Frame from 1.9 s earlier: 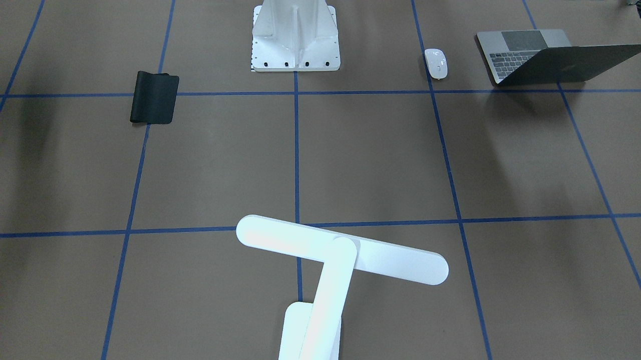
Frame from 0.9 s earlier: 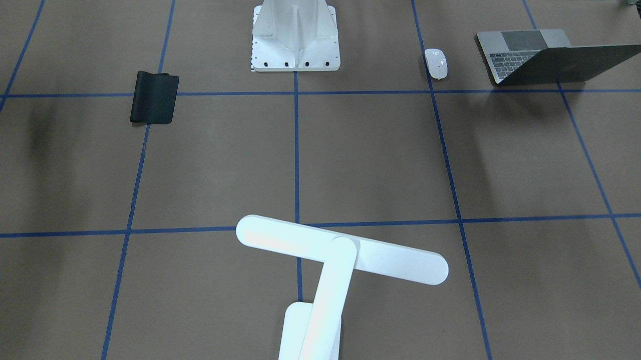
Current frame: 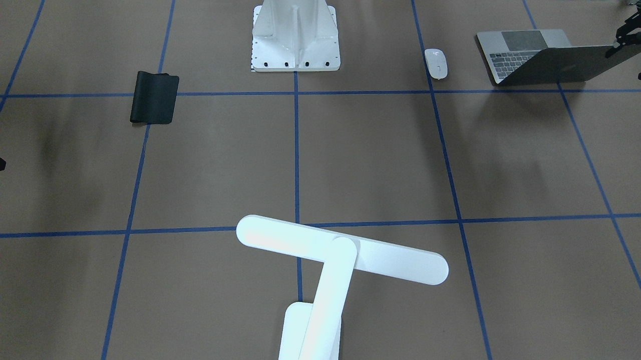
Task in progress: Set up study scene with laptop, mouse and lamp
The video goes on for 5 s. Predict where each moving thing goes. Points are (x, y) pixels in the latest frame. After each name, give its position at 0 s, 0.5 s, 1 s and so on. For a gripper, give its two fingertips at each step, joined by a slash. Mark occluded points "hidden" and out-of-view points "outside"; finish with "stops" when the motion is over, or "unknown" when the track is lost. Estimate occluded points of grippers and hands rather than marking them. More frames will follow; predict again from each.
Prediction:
robot's left gripper: (639, 77)/(609, 57) (613, 64)/(588, 42) (591, 54)/(568, 28) (584, 62)/(564, 34) (570, 68)/(554, 39) (568, 71)/(555, 42) (567, 68)/(558, 41) (568, 59)/(562, 37) (567, 53)/(564, 43) (569, 51)/(567, 46) (572, 49)/(572, 48)

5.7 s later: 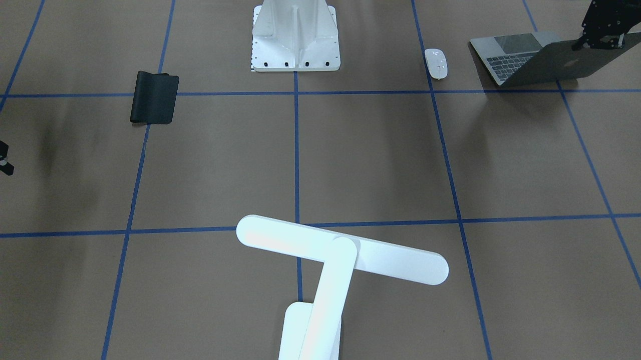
grey laptop: (550, 58) (555, 75) (559, 94) (552, 125) (502, 132) (456, 139) (434, 155) (421, 167) (416, 178) (412, 188) (409, 195)
robot's left gripper: (576, 48)/(575, 46) (586, 56)/(585, 54) (589, 75)/(588, 73) (583, 101)/(582, 99) (503, 118)/(502, 116) (456, 123)/(455, 121) (425, 140)/(425, 138) (406, 157)/(406, 155) (399, 173)/(399, 170) (401, 207)/(401, 205) (405, 220)/(404, 218)
robot's right gripper: (10, 172)/outside (10, 171)/outside (10, 170)/outside (10, 169)/outside (11, 166)/outside (12, 159)/outside (11, 159)/outside (12, 159)/outside (13, 158)/outside (14, 157)/outside (23, 152)/outside

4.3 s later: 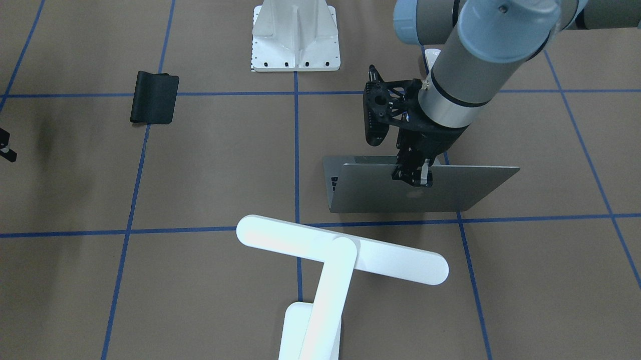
grey laptop: (414, 185) (410, 192) (407, 200) (404, 205) stops
robot's left gripper: (399, 193)/(399, 190) (405, 219)/(404, 217) (403, 220)/(402, 217) (393, 217)/(393, 214) (392, 217)/(392, 214) (400, 222)/(393, 195) (442, 205)/(418, 164) (496, 150)/(461, 121) (534, 126)/(496, 109) (535, 119)/(497, 105) (535, 119)/(497, 105)
robot's right gripper: (14, 158)/outside (21, 153)/outside (25, 152)/outside (25, 153)/outside (25, 153)/outside (30, 150)/outside (61, 142)/(23, 156) (117, 114)/(84, 124) (136, 85)/(105, 93) (143, 83)/(112, 91) (149, 91)/(119, 98)

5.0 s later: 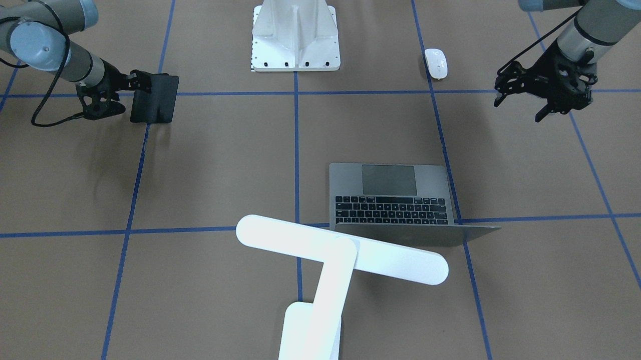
black mouse pad: (154, 98) (154, 98) (155, 98) (156, 97) (156, 97) (156, 98) (154, 102) (151, 114) (147, 126) (156, 139) (186, 153)
robot's left gripper: (535, 119)/(497, 105) (537, 119)/(499, 105) (539, 120)/(501, 106) (539, 120)/(501, 106) (539, 120)/(501, 106) (540, 120)/(502, 106) (541, 120)/(503, 105) (541, 120)/(503, 105) (541, 120)/(504, 106) (543, 113)/(506, 106) (520, 104)/(486, 101)
robot's right gripper: (149, 91)/(119, 98) (149, 96)/(123, 102) (145, 98)/(129, 101) (140, 99)/(133, 101) (140, 99)/(131, 101) (142, 98)/(130, 101) (137, 100)/(134, 101) (134, 105)/(133, 105) (133, 114)/(132, 114) (137, 130)/(136, 131) (168, 143)/(167, 143)

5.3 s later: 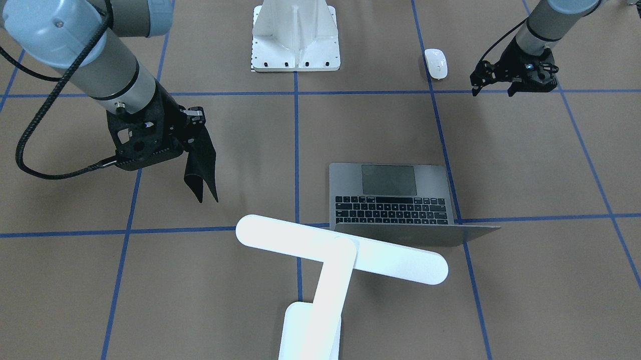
black mouse pad: (201, 161) (224, 177) (246, 193) (255, 200) stops
robot's left gripper: (508, 95)/(475, 94) (490, 79)/(459, 79) (476, 71)/(445, 69) (464, 63)/(435, 62) (459, 63)/(431, 62) (454, 67)/(427, 66) (452, 64)/(426, 63) (451, 63)/(425, 62) (449, 65)/(424, 64) (444, 64)/(425, 62) (443, 62)/(424, 61)
robot's right gripper: (190, 148)/(189, 148) (230, 148)/(228, 149) (239, 138)/(236, 139) (242, 132)/(213, 143) (251, 125)/(201, 144) (248, 127)/(198, 146) (249, 127)/(199, 147) (251, 127)/(202, 146) stops

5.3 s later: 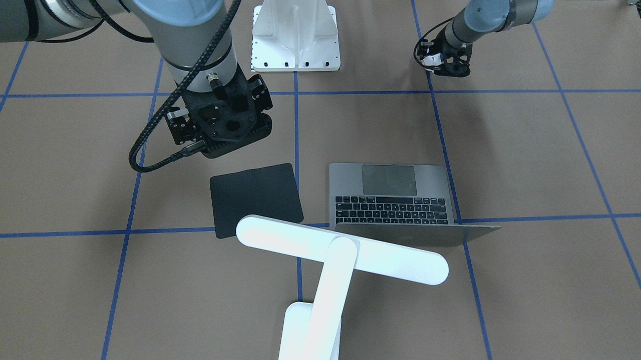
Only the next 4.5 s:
white computer mouse: (432, 59) (428, 66) (424, 74) (408, 94) (389, 116) (351, 138) (300, 152) (284, 166) (276, 181) (275, 198)
robot's left gripper: (440, 59)/(422, 57) (436, 58)/(419, 56) (434, 72)/(416, 70) (423, 97)/(404, 94) (401, 117)/(380, 114) (365, 136)/(342, 134) (313, 148)/(288, 147) (285, 169)/(260, 170) (288, 184)/(262, 184) (293, 184)/(260, 185)
robot's right gripper: (252, 125)/(204, 145) (251, 125)/(203, 145) (244, 123)/(196, 142) (231, 120)/(184, 140) (216, 124)/(170, 144) (186, 129)/(136, 147) (156, 134)/(103, 150) (145, 133)/(91, 148) stops

